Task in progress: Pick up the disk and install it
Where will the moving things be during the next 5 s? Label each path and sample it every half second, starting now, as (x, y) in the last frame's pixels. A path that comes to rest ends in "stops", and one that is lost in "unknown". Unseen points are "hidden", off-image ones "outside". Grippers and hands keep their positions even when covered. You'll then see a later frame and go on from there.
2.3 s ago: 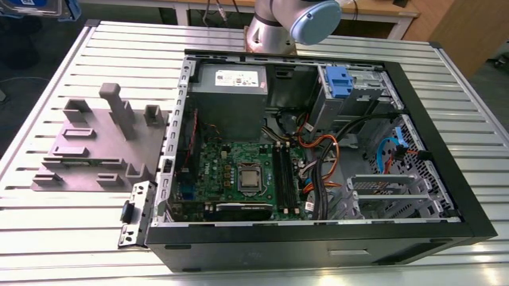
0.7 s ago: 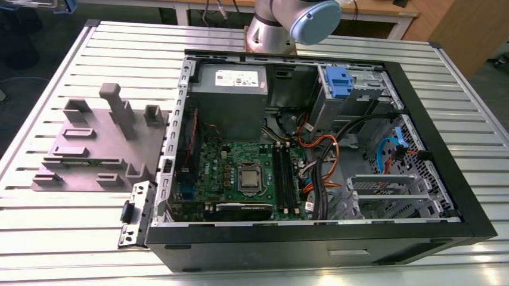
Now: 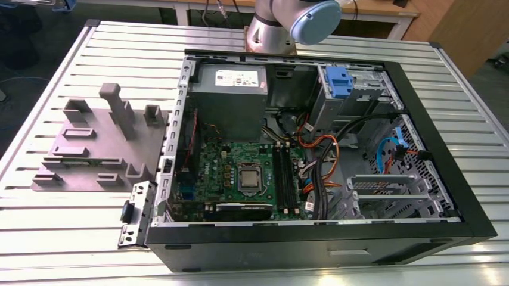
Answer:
hard disk in blue caddy: (38, 4) (38, 4) (38, 5) (38, 7) (42, 9) (41, 12) (40, 14) (41, 16) (45, 17) (50, 18) (56, 18)

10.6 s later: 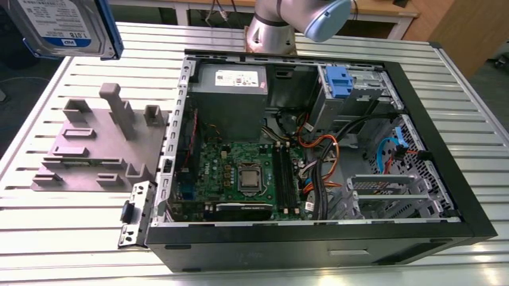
hard disk in blue caddy: (64, 25) (68, 25) (72, 25) (77, 25) (81, 25) (84, 26) (86, 26) (89, 26) stops

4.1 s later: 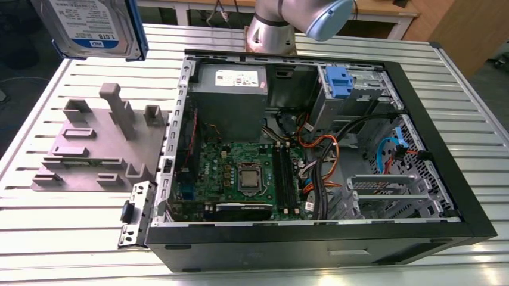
hard disk in blue caddy: (91, 26) (91, 26) (91, 26) (91, 26) (94, 26) (100, 26) (106, 27) (110, 27) (113, 27) (116, 27) (119, 27)

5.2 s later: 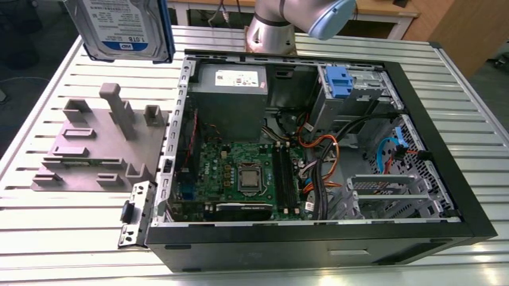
hard disk in blue caddy: (122, 27) (123, 27) (124, 27) (126, 27) (130, 27) (132, 27) (133, 27) (135, 27) (138, 27) (140, 27) (143, 28)

